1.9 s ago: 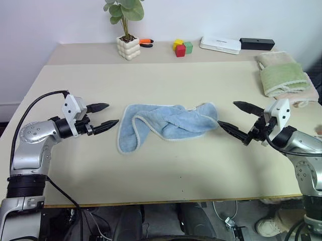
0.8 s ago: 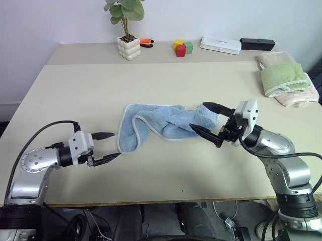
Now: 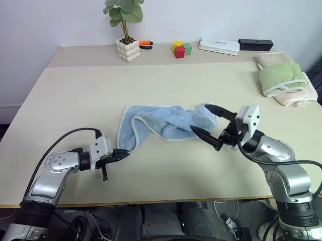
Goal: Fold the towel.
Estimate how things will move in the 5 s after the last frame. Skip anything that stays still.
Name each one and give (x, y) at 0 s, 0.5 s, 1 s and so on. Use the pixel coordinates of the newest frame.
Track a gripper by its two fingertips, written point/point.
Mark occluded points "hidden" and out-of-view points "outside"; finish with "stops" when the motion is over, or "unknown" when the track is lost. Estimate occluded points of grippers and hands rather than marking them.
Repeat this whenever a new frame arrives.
light blue towel: (166, 124) (170, 119) (170, 119) (170, 118) (171, 119) (170, 114) (159, 74) (160, 86) (164, 121) (166, 135) (166, 129)
left gripper: (129, 151)/(130, 154) (119, 114)/(120, 116) (120, 113)/(121, 114) (120, 114)/(121, 115) (115, 116)/(116, 117) (111, 102)/(112, 104) (92, 64)/(93, 66) (94, 89)/(94, 91) (99, 142)/(99, 145) (97, 155)/(98, 157) (102, 124)/(103, 126)
right gripper: (204, 105)/(190, 126) (195, 130)/(186, 153) (190, 130)/(178, 146) (191, 131)/(186, 139) (203, 133)/(203, 136) (219, 102)/(218, 104) (225, 65)/(224, 67) (224, 93)/(223, 96) (228, 137)/(228, 140) (235, 151)/(235, 154) (227, 126)/(227, 129)

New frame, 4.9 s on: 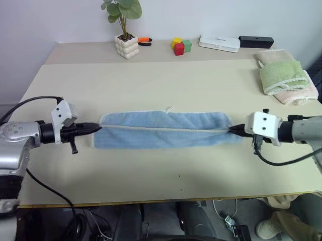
light blue towel: (166, 130) (166, 127) (167, 124) (167, 124) (168, 124) (168, 124) (168, 124) (168, 124) (167, 124) (166, 124) (164, 124)
left gripper: (101, 126)/(102, 128) (104, 117)/(105, 119) (107, 110)/(110, 113) (100, 102)/(108, 110) (108, 81)/(109, 82) (106, 90)/(113, 93) (104, 99)/(118, 105) (114, 100)/(126, 113) (126, 99)/(135, 119) (124, 102)/(133, 123) (123, 100)/(133, 119)
right gripper: (228, 128)/(228, 131) (222, 118)/(222, 121) (215, 109)/(214, 113) (223, 98)/(216, 110) (213, 75)/(212, 76) (226, 86)/(215, 88) (238, 97)/(218, 99) (242, 119)/(221, 117) (239, 141)/(223, 132) (226, 128)/(222, 123) (225, 124)/(224, 122)

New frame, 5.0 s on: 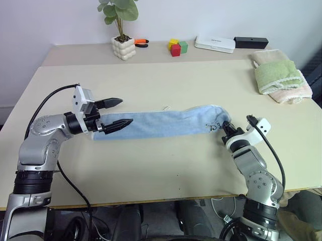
left gripper: (123, 100)/(133, 119) (122, 101)/(132, 120) (121, 102)/(131, 120) (120, 102)/(130, 121) (119, 103)/(130, 122) (121, 103)/(131, 122) (120, 112)/(131, 129) (110, 123)/(123, 127) (107, 140)/(117, 132) (114, 144)/(121, 131) (122, 135)/(126, 128)
right gripper: (225, 124)/(224, 122) (204, 123)/(202, 123) (182, 123)/(181, 125) (166, 126)/(164, 130) (171, 106)/(163, 117) (182, 85)/(171, 96) (172, 117)/(171, 119) (183, 100)/(171, 113) (196, 97)/(186, 118) (198, 99)/(190, 123) (199, 99)/(190, 123)

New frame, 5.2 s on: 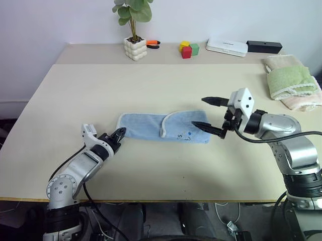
light blue towel: (165, 127) (178, 123) (191, 123) (191, 126) (192, 126) (192, 126) (190, 128) (191, 126) (191, 127) (187, 126) (184, 126)
left gripper: (124, 131)/(126, 128) (164, 105)/(166, 106) (211, 127)/(212, 128) (206, 126)/(223, 140) (193, 86)/(201, 88) (188, 84)/(189, 84) (183, 109)/(184, 110) (162, 107)/(173, 109) (147, 96)/(164, 101) (139, 107)/(146, 126) (128, 112)/(134, 133)
right gripper: (201, 99)/(191, 122) (228, 105)/(217, 127) (246, 92)/(230, 111) (246, 90)/(229, 110) (233, 83)/(224, 89) (212, 96)/(210, 97) (201, 114)/(198, 116) (219, 107)/(205, 106) (224, 101)/(206, 100) (214, 117)/(198, 118) (203, 118)/(184, 122)

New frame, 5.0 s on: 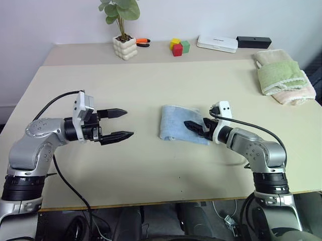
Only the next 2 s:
light blue towel: (184, 126) (179, 124) (234, 112) (260, 119) (268, 129)
left gripper: (128, 112)/(134, 133) (137, 112)/(144, 133) (157, 104)/(163, 124) (163, 105)/(168, 126) (166, 107)/(170, 128)
right gripper: (203, 118)/(184, 122) (187, 123)/(183, 120) (244, 112)/(242, 109) (270, 122)/(268, 119) (276, 131)/(275, 127)

